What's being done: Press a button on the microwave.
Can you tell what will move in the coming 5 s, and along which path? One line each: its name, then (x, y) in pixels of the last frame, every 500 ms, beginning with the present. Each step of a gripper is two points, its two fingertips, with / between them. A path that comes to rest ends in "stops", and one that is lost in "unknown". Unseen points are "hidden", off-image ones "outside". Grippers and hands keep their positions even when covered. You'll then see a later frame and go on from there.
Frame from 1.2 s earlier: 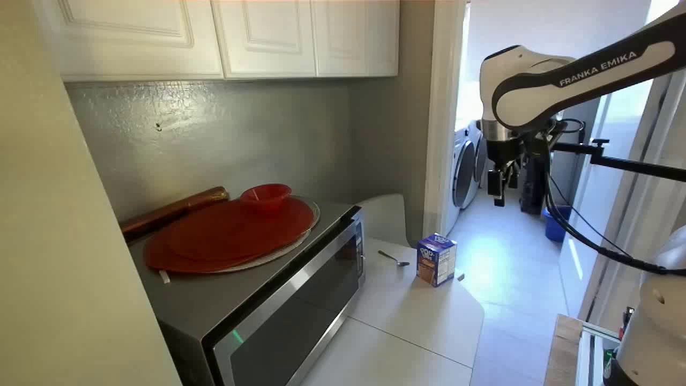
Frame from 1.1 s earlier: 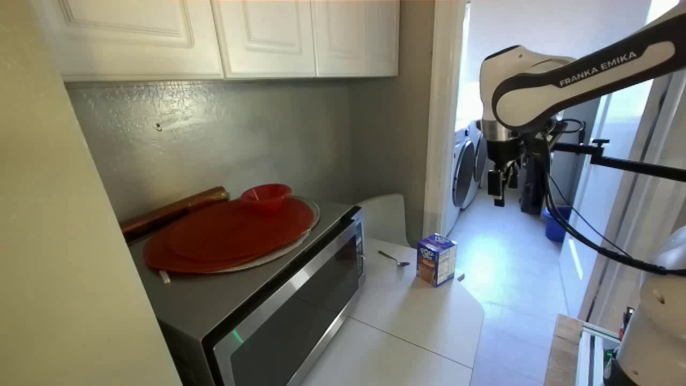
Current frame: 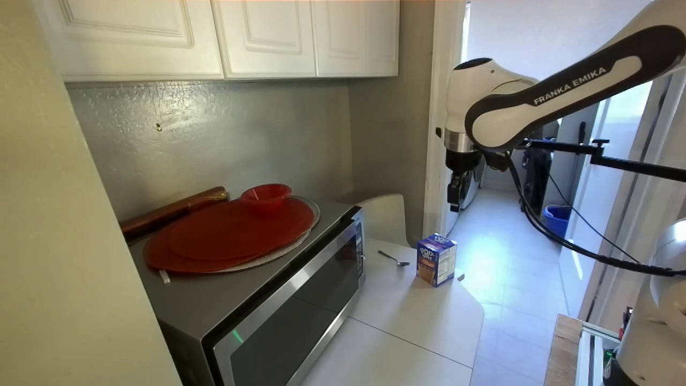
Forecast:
gripper: (460, 197)/(455, 209) (435, 223)/(434, 225) (412, 241)/(412, 241) (408, 240)/(408, 240) (387, 259)/(387, 260) (372, 269)/(372, 269) (366, 273)/(366, 273) stops

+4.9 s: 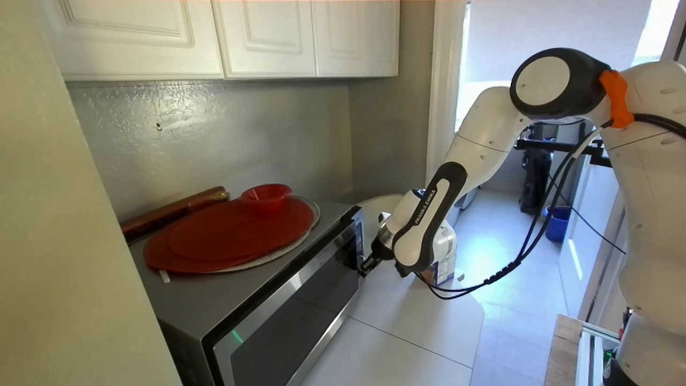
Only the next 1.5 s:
gripper: (363, 274)/(363, 275) (379, 268)/(379, 268) (401, 262)/(400, 264) (432, 237)/(426, 244)

